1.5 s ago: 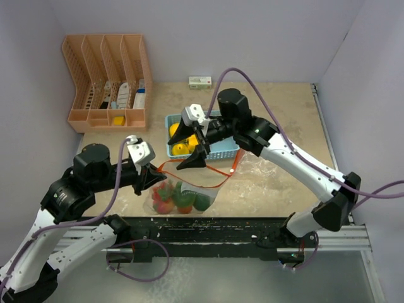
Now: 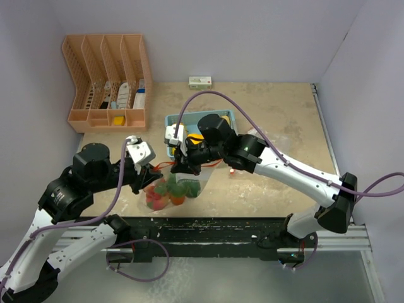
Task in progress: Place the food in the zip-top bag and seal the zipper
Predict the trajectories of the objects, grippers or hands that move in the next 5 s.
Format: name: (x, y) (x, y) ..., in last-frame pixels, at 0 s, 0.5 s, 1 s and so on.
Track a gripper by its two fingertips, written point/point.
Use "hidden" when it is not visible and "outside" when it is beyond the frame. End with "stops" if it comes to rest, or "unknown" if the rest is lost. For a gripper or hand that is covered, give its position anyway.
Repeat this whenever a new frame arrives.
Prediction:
zip-top bag of red and green produce: (178, 185) (179, 175) (178, 169) (178, 169) (178, 170) (179, 173) (183, 185) (184, 188) (184, 187) (178, 187) (172, 187)
robot's left gripper: (161, 172)/(163, 175) (152, 153)/(166, 178) (161, 141)/(172, 159) (163, 139)/(171, 154) (173, 147)/(173, 147) (175, 155)/(175, 155) (179, 167)/(179, 167) (179, 168)/(179, 168) (178, 168)/(178, 168) stops
robot's right gripper: (171, 169)/(171, 169) (182, 156)/(182, 156) (181, 160)/(181, 160) (181, 160)/(181, 160) (181, 161)/(181, 161) (190, 154)/(190, 143) (178, 159)/(176, 147) (176, 163)/(173, 153) (174, 164)/(171, 156) (170, 166)/(169, 162) (171, 164)/(170, 162)

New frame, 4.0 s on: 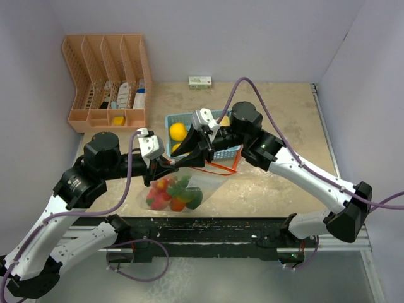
zip-top bag of red and green produce: (184, 187) (178, 187) (172, 187) (164, 188) (156, 181) (148, 174) (128, 173) (104, 173) stops
clear zip-top bag with orange zipper: (260, 157) (260, 157) (260, 157) (260, 157) (260, 157) (260, 157) (260, 157) (260, 157) (267, 162) (253, 154) (232, 141)
robot's left gripper: (178, 168)/(178, 168) (178, 168)/(178, 168) (174, 167)/(174, 167) (165, 163)/(165, 163) (148, 156)/(148, 156) (140, 150)/(140, 150) (111, 127)/(117, 128) (111, 127)/(140, 128) (116, 129)/(144, 134) (148, 126)/(171, 136) (185, 123)/(199, 132)
robot's right gripper: (173, 166)/(170, 157) (170, 165)/(169, 163) (172, 163)/(171, 162) (181, 164)/(181, 162) (196, 165)/(195, 164) (198, 160)/(206, 142) (228, 124)/(252, 123) (244, 141)/(262, 145) (251, 153)/(251, 153) (244, 119)/(244, 119) (217, 134)/(217, 134)

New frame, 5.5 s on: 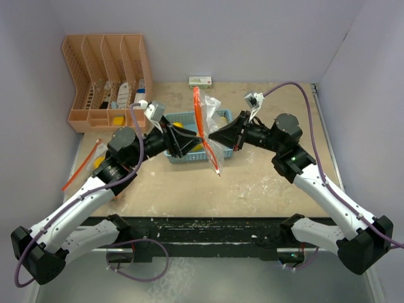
clear zip-top bag with orange zipper: (210, 128) (210, 123) (208, 119) (212, 120) (212, 118) (213, 111) (207, 116) (186, 119) (174, 112) (168, 113) (159, 118)
robot's left gripper: (196, 133)/(202, 138) (203, 138)/(207, 142) (208, 143)/(208, 144) (200, 145)/(200, 145) (202, 141)/(208, 146) (208, 137)/(210, 138) (190, 134)/(190, 134) (167, 137)/(167, 137) (166, 135)/(166, 135) (162, 137)/(162, 137) (159, 139)/(159, 139)
robot's right gripper: (209, 135)/(209, 135) (208, 130)/(208, 130) (207, 126)/(207, 126) (208, 126)/(208, 126) (209, 126)/(209, 126) (208, 126)/(208, 126) (223, 126)/(223, 126) (215, 129)/(227, 126) (177, 139)/(189, 136) (171, 123)/(184, 122) (164, 126)/(170, 126)

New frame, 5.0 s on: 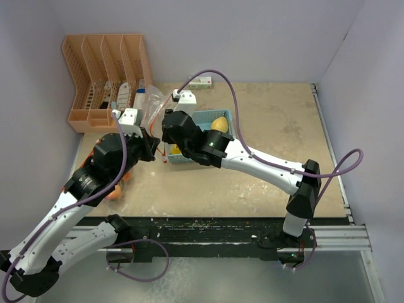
clear zip-top bag with orange zipper: (158, 118) (146, 115) (139, 114) (136, 115) (142, 124) (136, 136) (130, 148) (139, 147) (147, 146) (151, 145) (153, 145)
robot's left gripper: (159, 139)/(159, 139) (142, 141)/(142, 141) (139, 141)/(139, 141) (140, 141)/(140, 141) (135, 140)/(135, 140) (106, 142)/(106, 142) (111, 147)/(111, 147) (133, 149)/(133, 149) (121, 148)/(121, 148) (127, 149)/(127, 149) (128, 149)/(128, 149)
robot's right gripper: (164, 126)/(170, 126) (180, 134)/(180, 134) (157, 129)/(171, 127) (141, 121)/(154, 119) (165, 134)/(165, 134) (167, 151)/(167, 151) (158, 166)/(170, 160) (179, 150)/(195, 141) (195, 135)/(216, 131) (190, 143)/(209, 139) (187, 145)/(205, 141)

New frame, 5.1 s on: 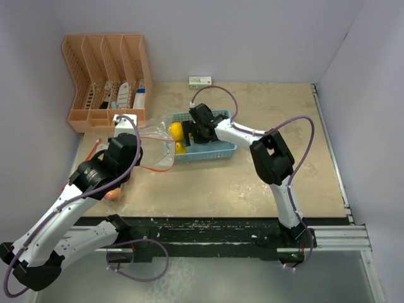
clear zip-top bag with orange zipper: (153, 145) (152, 145) (154, 146) (155, 147) (157, 147) (159, 146) (156, 137) (156, 135) (160, 144) (164, 153) (162, 157)
yellow bell pepper: (196, 136) (196, 129) (199, 130) (202, 130) (204, 132) (200, 137) (184, 142) (170, 147) (163, 152) (155, 158) (152, 159)
pale yellow pear: hidden (219, 128) (220, 128) (221, 128) (222, 128) hidden hidden (228, 132) hidden (227, 135) (226, 136)
robot's left gripper: (128, 149)/(128, 149) (126, 150)/(126, 150) (126, 149)/(126, 149) (128, 149)/(128, 149) (129, 149)/(129, 149) (140, 151)/(140, 151) (147, 147)/(147, 147) (148, 146)/(148, 146) (156, 152)/(156, 152) (151, 155)/(151, 155) (147, 154)/(147, 154)
robot's right gripper: (187, 144)/(206, 140) (181, 116)/(201, 120) (191, 131)/(210, 136) (195, 127)/(213, 133) (202, 133)/(216, 136) (197, 142)/(212, 140) (171, 159)/(182, 152) (161, 136)/(176, 132) (155, 141)/(176, 136) (182, 131)/(204, 127) (207, 128)/(227, 126)

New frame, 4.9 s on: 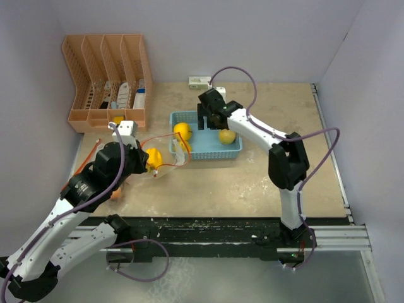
clear zip-top bag with orange zipper: (162, 157) (161, 157) (161, 157) (161, 158) (161, 158) (161, 159) (149, 157) (141, 157) (139, 159) (141, 163) (149, 166)
yellow bell pepper: (152, 159) (152, 159) (151, 159) (151, 161) (152, 161) (151, 162) (139, 155) (131, 154) (131, 154) (133, 158) (134, 166)
pale yellow pear: (227, 136) (225, 135) (219, 134) (215, 126) (183, 147) (167, 160) (152, 162) (143, 164) (141, 165) (143, 168) (145, 173)
yellow lemon: (182, 131) (182, 131) (182, 131) (182, 131) (182, 131) hidden (182, 131) (182, 131) (184, 132) (192, 129) (185, 143)
robot's left gripper: (147, 154)/(147, 154) (145, 155)/(145, 155) (145, 155)/(145, 155) (146, 155)/(146, 155) (146, 155)/(146, 155) (146, 154)/(146, 154) (133, 146)/(133, 146) (120, 139)/(120, 139) (121, 144)/(121, 144) (122, 146)/(122, 146) (139, 149)/(139, 149)
robot's right gripper: (205, 126)/(226, 125) (215, 134)/(234, 131) (215, 136)/(228, 134) (202, 127)/(219, 125) (161, 154)/(174, 146) (156, 151)/(175, 142) (181, 121)/(203, 119) (180, 130)/(199, 128) (174, 132)/(192, 130) (182, 133)/(199, 131) (178, 134)/(193, 126)

